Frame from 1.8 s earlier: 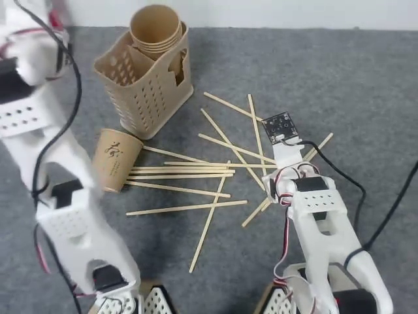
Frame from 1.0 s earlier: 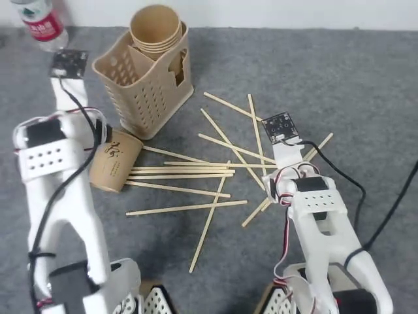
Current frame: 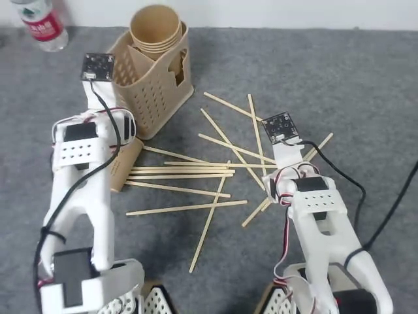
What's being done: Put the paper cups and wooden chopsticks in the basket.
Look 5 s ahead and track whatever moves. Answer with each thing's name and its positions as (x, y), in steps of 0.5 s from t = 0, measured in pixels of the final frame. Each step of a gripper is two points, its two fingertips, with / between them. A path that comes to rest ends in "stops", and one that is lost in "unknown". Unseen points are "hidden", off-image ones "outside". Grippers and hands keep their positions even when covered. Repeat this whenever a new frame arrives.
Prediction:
brown paper cup: (115, 160) (115, 160) (111, 164) (87, 203) (66, 220) (58, 226) (59, 225) (65, 204) (88, 134) (118, 46) (138, 10)
left gripper: (95, 147)/(125, 145) (97, 148)/(118, 148) (102, 152)/(111, 154) (86, 179)/(94, 182) (50, 197)/(56, 201) (40, 204)/(46, 208) (48, 203)/(54, 207) (53, 183)/(59, 187) (70, 122)/(77, 127) (101, 46)/(107, 50) (124, 14)/(130, 17)

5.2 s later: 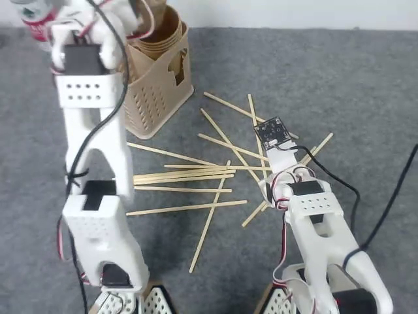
brown paper cup: (144, 10) (157, 18) (155, 27) stops
wooden chopstick: (174, 189) (174, 189) (174, 189) (174, 189) (174, 189) (174, 189) (174, 189) (174, 189) (174, 187) (174, 182) (176, 174)
left gripper: (131, 14)/(137, 17) (137, 20)/(142, 22) (129, 18)/(145, 16) (129, 19)/(154, 11) (120, 33)/(152, 36) (160, 107)/(183, 130) (187, 163)/(188, 195) (191, 167)/(190, 199) (195, 164)/(195, 190) (196, 164)/(196, 183) (197, 165)/(197, 175)
right gripper: (279, 179)/(287, 177) (279, 179)/(287, 177) (279, 180)/(287, 177) (279, 179)/(287, 177) (279, 179)/(287, 177) (280, 179)/(288, 177) (299, 176)/(306, 174) stops

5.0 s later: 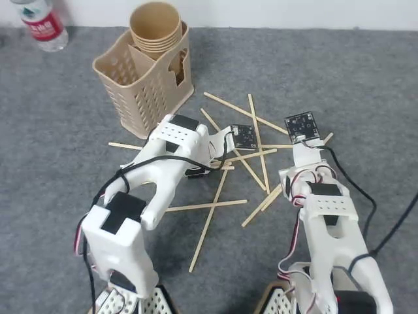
wooden chopstick: (169, 169) (170, 179) (145, 164) (130, 180) stops
wooden chopstick: (176, 171) (178, 183) (176, 177) stops
wooden chopstick: (175, 172) (180, 183) (193, 136) (212, 72) (163, 58) (114, 44) (136, 65) stops
wooden chopstick: (176, 174) (182, 184) (194, 139) (216, 72) (167, 58) (118, 43) (138, 65) stops
left gripper: (197, 165)/(197, 175) (204, 175)/(204, 185) (210, 126)/(214, 133) (214, 64)/(220, 69) (158, 41)/(164, 43) (101, 18)/(108, 16) (104, 26)/(129, 13) (112, 85)/(152, 99) (143, 133)/(167, 158) (149, 145)/(163, 173) (152, 144)/(160, 169)

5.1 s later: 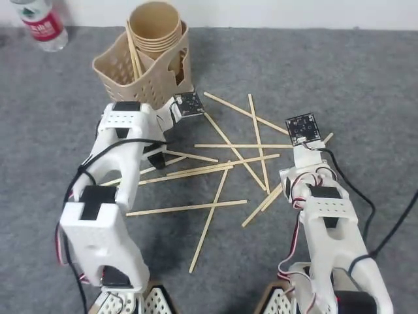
wooden chopstick: (164, 151) (164, 149) (164, 152) (175, 138) (185, 124) hidden (121, 27) (131, 60) hidden hidden hidden
wooden chopstick: (130, 176) (130, 174) (123, 157) (132, 143) (141, 128) hidden (118, 36) (129, 65) hidden hidden hidden
left gripper: (153, 144)/(160, 168) (159, 143)/(165, 167) (161, 145)/(162, 156) (171, 133)/(173, 142) (182, 121)/(183, 129) (163, 56)/(168, 61) (114, 14)/(120, 13) (118, 24)/(127, 20) (129, 43)/(152, 44) (140, 62)/(178, 69) (141, 68)/(171, 76)

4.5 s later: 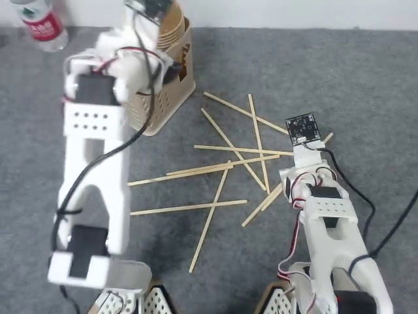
brown paper cup: (159, 24) (159, 24) (160, 24) (161, 26) (169, 37) (176, 47) (177, 54) (174, 59) stops
beige perforated basket: (149, 80) (149, 81) (149, 81) (151, 83) (157, 94) (163, 105) (164, 112) (162, 115) stops
stack of paper cups: (160, 36) (160, 36) (161, 36) (163, 39) (170, 49) (177, 59) (178, 66) (175, 71) stops
wooden chopstick: hidden hidden hidden (137, 65) (144, 74) (151, 84) (152, 91) (149, 96) (147, 99) stops
wooden chopstick: hidden hidden hidden (134, 69) (140, 78) (147, 87) (148, 94) (146, 100) (144, 103) stops
wooden chopstick: hidden hidden hidden (140, 65) (145, 71) (150, 78) (150, 84) (149, 90) (148, 94) stops
wooden chopstick: hidden hidden hidden (143, 65) (149, 73) (154, 82) (155, 89) (153, 95) (152, 98) stops
left gripper: (140, 62)/(178, 69) (141, 68)/(171, 76) (142, 73)/(165, 83) (144, 79)/(161, 90) (151, 91)/(164, 101) (157, 103)/(167, 111) (170, 124)/(178, 137) (186, 152)/(194, 173) (198, 167)/(205, 193) (203, 161)/(208, 186) (206, 156)/(209, 180)
right gripper: (300, 179)/(308, 177) (300, 179)/(308, 177) (300, 179)/(308, 177) (300, 179)/(308, 177) (300, 179)/(308, 177) (300, 179)/(308, 177) (302, 178)/(310, 176) (305, 177)/(313, 176) (315, 172)/(323, 172) (328, 165)/(336, 166) (327, 162)/(336, 164)

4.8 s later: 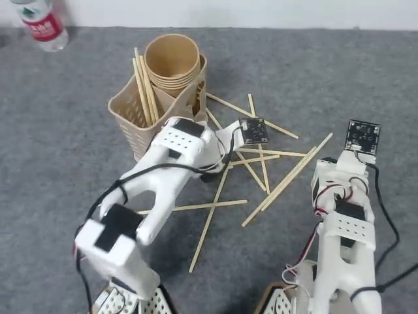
wooden chopstick: (223, 165) (224, 165) (226, 166) (227, 167) (240, 155) (276, 82) hidden hidden hidden hidden (170, 114)
wooden chopstick: (176, 177) (176, 178) (176, 178) (176, 179) (184, 169) (207, 112) (180, 87) (140, 74) (129, 75) (136, 85) (143, 96)
left gripper: (205, 154)/(209, 181) (207, 158)/(210, 179) (209, 161)/(211, 178) (210, 165)/(212, 177) (226, 156)/(228, 165) (247, 93)/(251, 100) (199, 62)/(205, 65) (134, 41)/(142, 40) (122, 58)/(134, 58) (146, 99)/(164, 104) (170, 140)/(194, 150)

